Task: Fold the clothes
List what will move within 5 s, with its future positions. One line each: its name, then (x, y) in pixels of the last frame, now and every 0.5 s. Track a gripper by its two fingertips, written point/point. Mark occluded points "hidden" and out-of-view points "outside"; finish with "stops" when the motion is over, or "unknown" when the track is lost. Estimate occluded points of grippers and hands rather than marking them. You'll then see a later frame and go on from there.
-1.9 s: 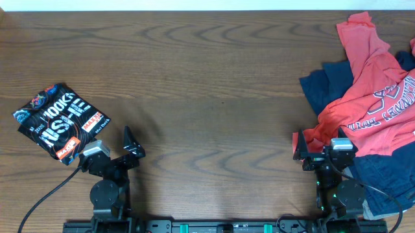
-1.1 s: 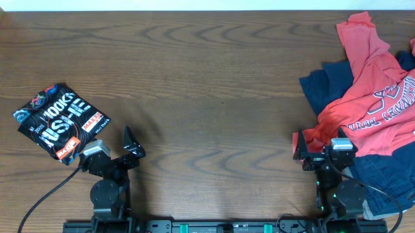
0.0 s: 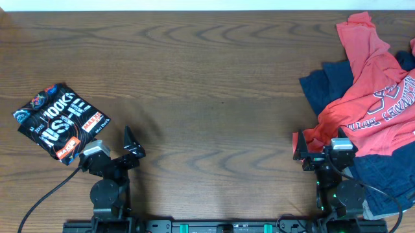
red soccer T-shirt: (371, 100) (371, 100) (371, 100) (371, 100) (371, 100) (371, 100) (371, 100) (371, 100) (370, 101) (354, 90) (316, 97)
navy blue garment: (373, 133) (373, 133) (373, 133) (373, 133) (373, 133) (373, 133) (373, 133) (373, 133) (373, 133) (373, 130) (368, 124)
robot's left gripper: (96, 140)/(126, 128) (96, 140)/(126, 128) (96, 140)/(126, 128) (96, 140)/(126, 128) (96, 140)/(126, 128) (104, 141)/(134, 131) (102, 145)/(135, 133) (107, 145)/(138, 132) stops
robot's right gripper: (301, 130)/(337, 128) (301, 130)/(337, 128) (301, 130)/(337, 128) (301, 130)/(337, 128) (301, 130)/(337, 128) (299, 133)/(334, 132) (301, 126)/(337, 127) (306, 140)/(329, 141) (318, 148)/(318, 148) (277, 116)/(277, 116) (218, 138)/(218, 138)

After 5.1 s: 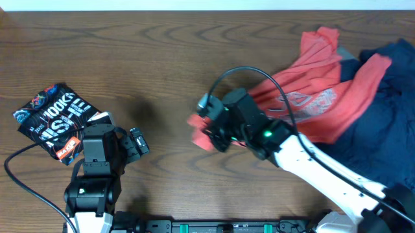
red soccer T-shirt: (308, 99) (295, 101) (283, 102) (272, 104) (277, 93) (217, 85) (176, 83) (174, 83) (174, 84) (171, 90) (169, 96)
robot's left gripper: (107, 144)/(138, 131) (107, 143)/(138, 130) (143, 145)/(167, 129) (188, 142)/(212, 131) (200, 120)/(201, 120) (102, 76)/(119, 65) (159, 123)/(181, 108) (203, 124)/(223, 111) (199, 126)/(199, 125) (136, 145)/(141, 141) (140, 170)/(161, 151)
robot's right gripper: (201, 129)/(202, 128) (215, 124)/(242, 109) (281, 119)/(315, 117) (286, 119)/(321, 119) (287, 120)/(322, 121) (299, 117)/(334, 123) (299, 117)/(334, 123) (299, 117)/(334, 123) (299, 117)/(334, 123) (306, 117)/(341, 125) (306, 117)/(341, 125)

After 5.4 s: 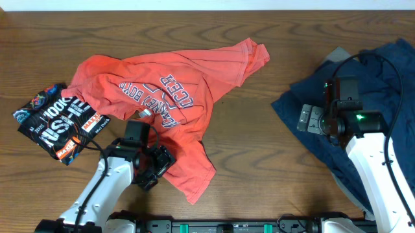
red soccer T-shirt: (167, 100) (167, 100) (161, 99) (158, 99) (158, 99) (158, 99) (158, 99) (164, 92) stops
navy blue garment: (362, 120) (362, 120) (362, 120) (370, 122) (379, 129) stops
robot's left gripper: (158, 180)/(175, 162) (172, 167)/(173, 166) (144, 161)/(144, 160) (130, 165)/(130, 164) (127, 164)/(128, 163) stops
robot's right gripper: (304, 118)/(339, 125) (295, 121)/(328, 126) (291, 123)/(298, 123) (326, 113)/(335, 116) (310, 82)/(326, 87) (237, 91)/(255, 87) (236, 87)/(237, 87) (234, 25)/(234, 25) (260, 40)/(286, 44) (264, 52)/(277, 54) (264, 58)/(270, 59)

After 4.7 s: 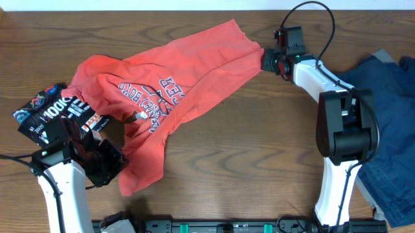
red soccer T-shirt: (165, 91) (166, 91) (167, 91) (176, 99) (188, 109) (189, 110) (189, 110) (189, 110) (189, 110) (200, 104) (234, 88)
robot's left gripper: (126, 162)/(127, 161) (126, 162)/(127, 161) (125, 159)/(126, 158) (125, 159)/(126, 158) (125, 163)/(126, 162) (125, 163)/(125, 163) (124, 164)/(125, 163) (124, 164)/(125, 163) (124, 164)/(125, 163) (109, 120)/(110, 119) (63, 58)/(64, 58)
robot's right gripper: (263, 59)/(273, 61) (266, 57)/(267, 58) (272, 62)/(272, 62) (315, 103)/(315, 103) (321, 125)/(321, 125) (307, 130)/(322, 134) (291, 136)/(315, 147) (289, 134)/(301, 141) (292, 139)/(292, 139) (330, 91)/(330, 91) (384, 47)/(384, 47)

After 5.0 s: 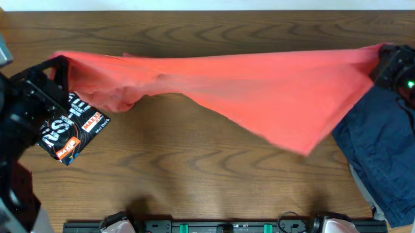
red soccer T-shirt: (237, 87) (224, 85) (224, 52) (224, 14) (213, 64) (213, 91) (207, 102) (208, 92) (209, 89) stops
robot's left gripper: (63, 58)/(63, 58) (82, 29)/(83, 29) outside outside (118, 105)/(119, 104) (120, 157)/(121, 157) (110, 163)/(111, 163) (114, 113)/(114, 113) (123, 96)/(124, 95) (108, 129)/(128, 115) (108, 139)/(124, 129)
robot's right gripper: (387, 46)/(387, 46) (363, 30)/(363, 30) outside outside (327, 89)/(327, 89) (316, 145)/(316, 145) (325, 146)/(325, 146) (315, 102)/(315, 102) (309, 89)/(311, 90) (300, 104)/(319, 110) (307, 116)/(318, 119)

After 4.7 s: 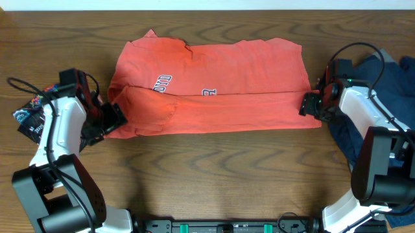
red soccer T-shirt: (209, 88) (210, 90) (213, 98) (216, 111) stops
robot's left gripper: (104, 137)/(125, 124) (114, 134)/(117, 132) (112, 148)/(113, 147) (104, 164)/(117, 156) (105, 132)/(126, 118) (128, 130)/(150, 119) (128, 131)/(150, 121) (117, 90)/(144, 81) (121, 67)/(146, 60) (140, 49)/(164, 47) (146, 57)/(163, 56)
robot's right gripper: (302, 112)/(322, 118) (310, 117)/(310, 117) (318, 126)/(318, 126) (320, 134)/(330, 138) (326, 102)/(330, 104) (334, 103)/(335, 103) (358, 104)/(366, 111) (306, 88)/(324, 93) (297, 101)/(316, 106) stops

